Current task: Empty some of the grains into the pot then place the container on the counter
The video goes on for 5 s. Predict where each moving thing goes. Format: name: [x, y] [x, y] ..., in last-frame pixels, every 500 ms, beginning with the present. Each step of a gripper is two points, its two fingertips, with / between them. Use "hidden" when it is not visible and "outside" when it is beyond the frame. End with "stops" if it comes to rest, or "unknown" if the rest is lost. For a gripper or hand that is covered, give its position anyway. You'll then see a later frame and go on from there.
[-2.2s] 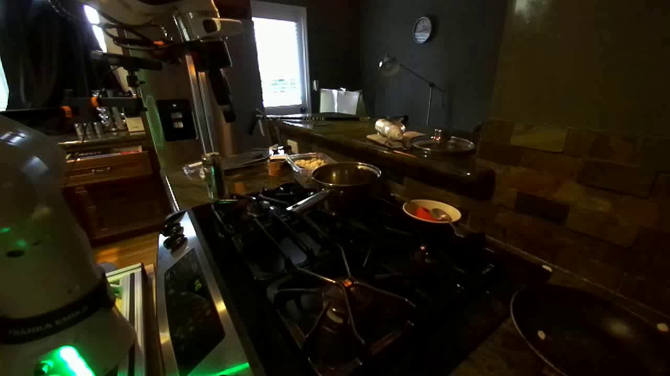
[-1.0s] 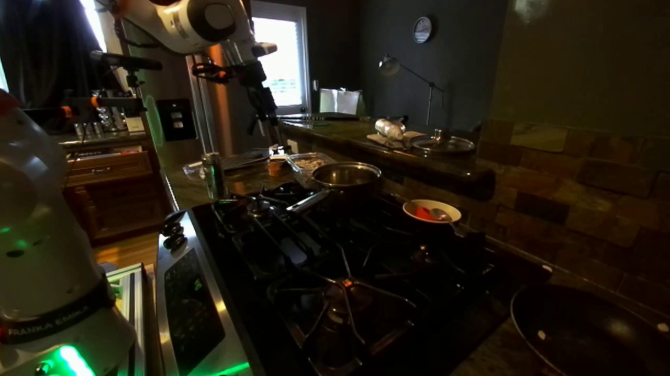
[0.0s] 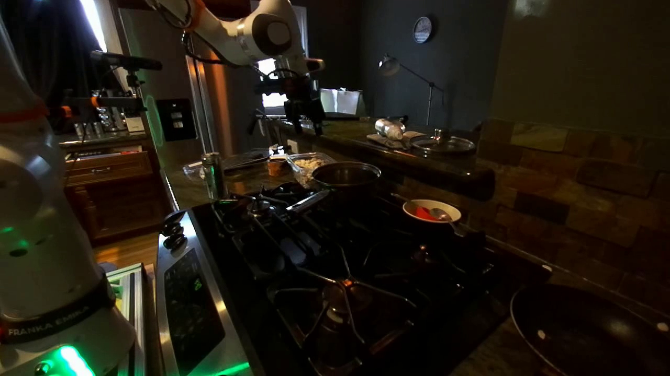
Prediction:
gripper: [320, 135]/[301, 134] [336, 143]/[314, 140] [347, 149]/[325, 144] [356, 171]/[332, 165] [352, 175]/[327, 168] [345, 176]/[325, 170] [340, 178]/[325, 174] [335, 179]/[328, 177] [333, 179]/[328, 177] [334, 166]/[329, 165] [334, 164]/[329, 163]

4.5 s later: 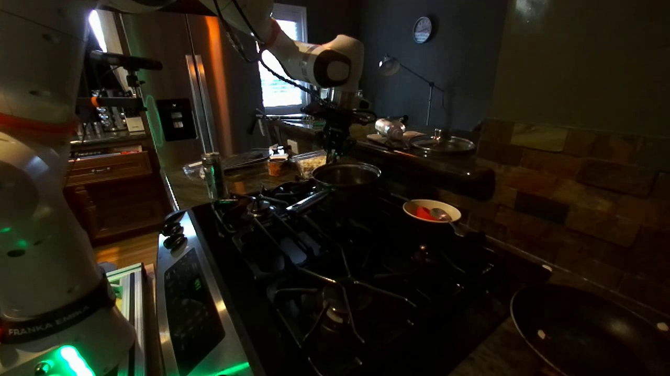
clear plastic container of grains: [313, 165] [312, 167] [312, 168] [312, 168] [311, 161] [309, 154] [309, 143] [308, 129] [308, 115] [333, 123] [348, 131]
gripper: [334, 165]/[329, 164] [334, 165]/[329, 163] [336, 175]/[327, 173] [333, 177]/[330, 176] [329, 177]/[328, 176] [326, 162]/[325, 161] [320, 152]/[319, 152] [320, 133]/[319, 132] [326, 121]/[325, 120] [354, 128]/[353, 127] [379, 137]/[377, 136]

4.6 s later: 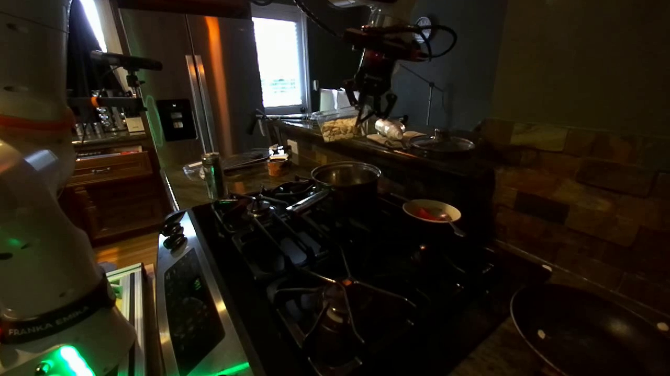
clear plastic container of grains: [339, 125] [350, 132] [361, 139] [368, 145] [362, 145] [354, 146] [349, 149] [350, 151] [353, 151] [357, 152] [362, 149]
gripper: [361, 129]/[360, 128] [382, 138]/[380, 138] [387, 146]/[385, 146] [401, 145]/[399, 145] [394, 145]/[392, 145] [382, 144]/[380, 144] [378, 146]/[376, 146] [374, 151]/[373, 151] [376, 153]/[375, 154] [381, 150]/[379, 151] [388, 134]/[386, 135]

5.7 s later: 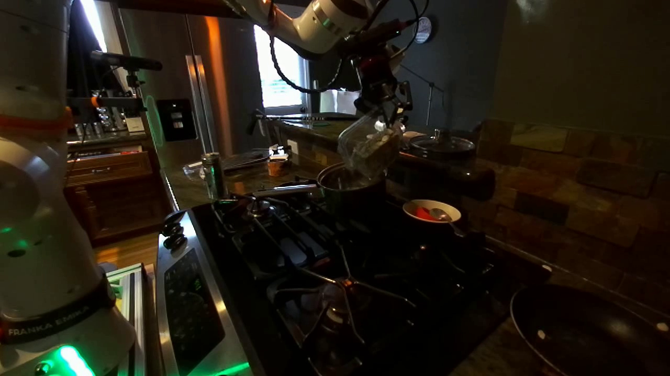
clear plastic container of grains: [371, 143] [373, 138] [368, 131] [366, 133] [365, 136] [365, 140] [361, 143] [354, 145] [332, 129] [314, 116] [305, 115]
gripper: [395, 129]/[393, 129] [399, 119]/[397, 120] [393, 108]/[391, 108] [388, 105]/[386, 106] [387, 107]/[385, 108] [387, 110]/[385, 111] [382, 134]/[381, 135] [383, 144]/[381, 144] [360, 137]/[358, 137] [335, 121]/[334, 120] [317, 120]/[316, 119]

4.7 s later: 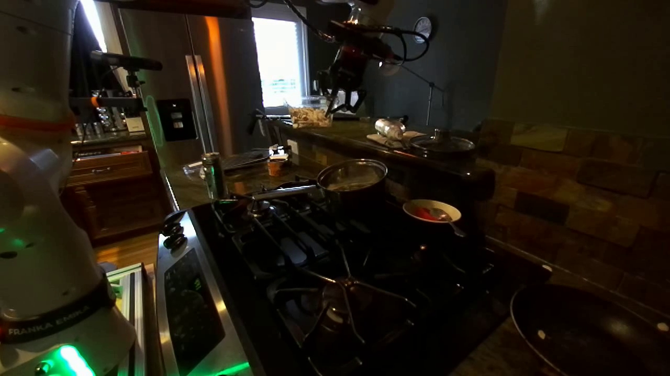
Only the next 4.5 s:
clear plastic container of grains: [310, 113] [302, 116] [297, 110] [305, 103] [315, 107] [321, 118] [331, 123] [343, 125] [352, 124] [353, 124]
gripper: [330, 119]/[329, 118] [317, 120]/[315, 119] [307, 115]/[306, 114] [312, 107]/[311, 106] [318, 116]/[317, 116] [322, 128]/[322, 127] [334, 125]/[333, 125] [341, 130]/[340, 130] [348, 131]/[347, 129] [357, 121]/[351, 113]

